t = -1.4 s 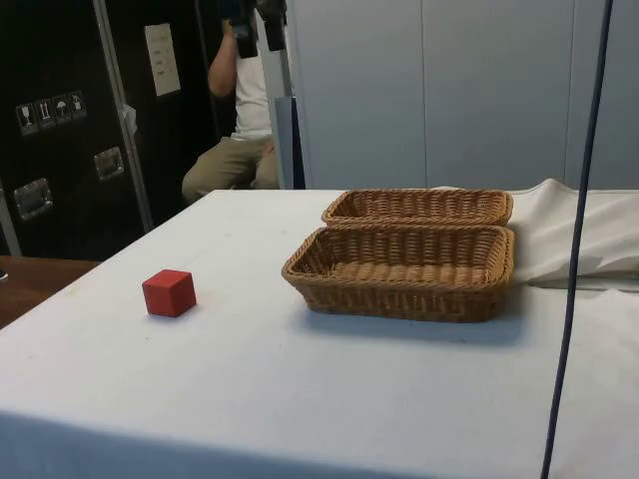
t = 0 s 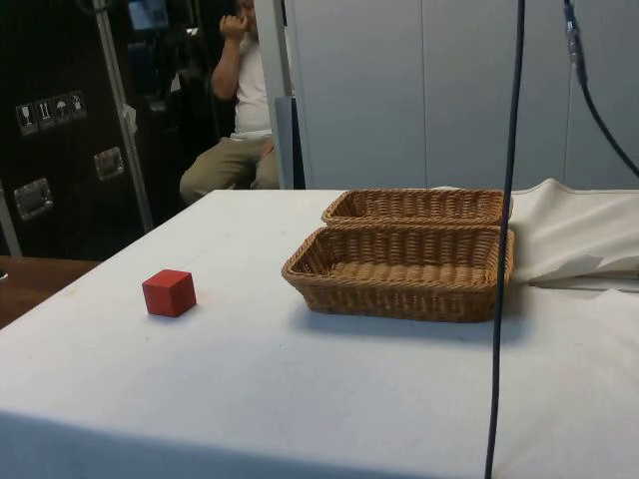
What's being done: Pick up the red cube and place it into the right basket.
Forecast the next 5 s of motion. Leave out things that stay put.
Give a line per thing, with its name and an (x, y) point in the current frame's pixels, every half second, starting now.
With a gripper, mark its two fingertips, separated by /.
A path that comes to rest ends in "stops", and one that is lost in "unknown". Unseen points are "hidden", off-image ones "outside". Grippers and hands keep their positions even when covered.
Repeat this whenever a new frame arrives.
red cube: (170, 293) (170, 293) (170, 293) (170, 293) (170, 293) (170, 293) (169, 289) (168, 283) (166, 276) (169, 254) (182, 216)
black robot gripper: (165, 130)/(200, 116) (151, 160)/(188, 144) (136, 190)/(176, 171) (131, 230)/(171, 208) (134, 261)/(174, 237) (136, 287)/(177, 261) (139, 296)/(177, 271) (145, 292)/(176, 270) (151, 288)/(176, 270) (156, 267)/(179, 250) (170, 229)/(192, 213)

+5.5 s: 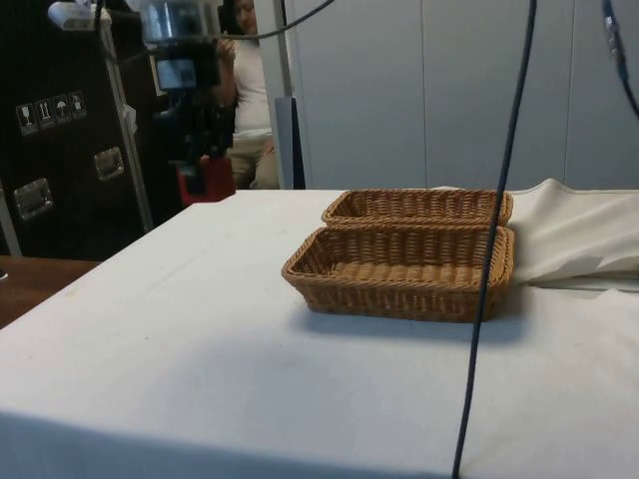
red cube: (206, 180) (241, 173) (278, 170) (321, 172) (355, 177) (377, 179) (398, 181) (406, 180) (416, 193) (418, 211) (418, 217)
black robot gripper: (196, 193)/(216, 178) (233, 185)/(249, 171) (272, 182)/(285, 168) (316, 184)/(326, 170) (351, 189)/(359, 175) (373, 191)/(380, 176) (395, 193)/(401, 178) (403, 192)/(410, 177) (413, 206)/(420, 190) (413, 211)/(422, 194) (410, 213)/(423, 192)

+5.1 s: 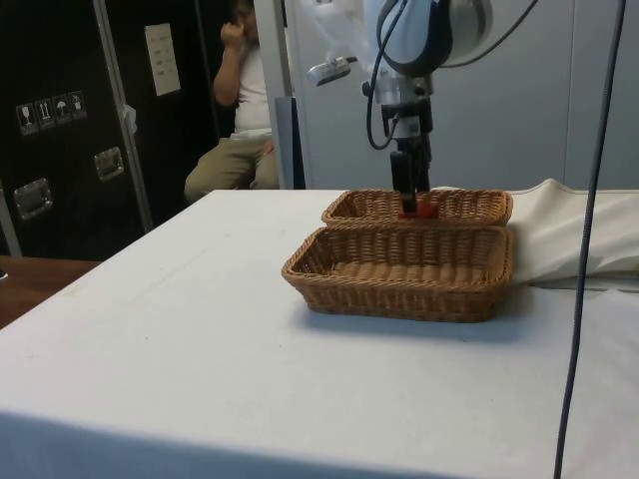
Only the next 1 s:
black robot gripper: (409, 214)/(423, 192) (383, 190)/(397, 170) (357, 186)/(372, 168)

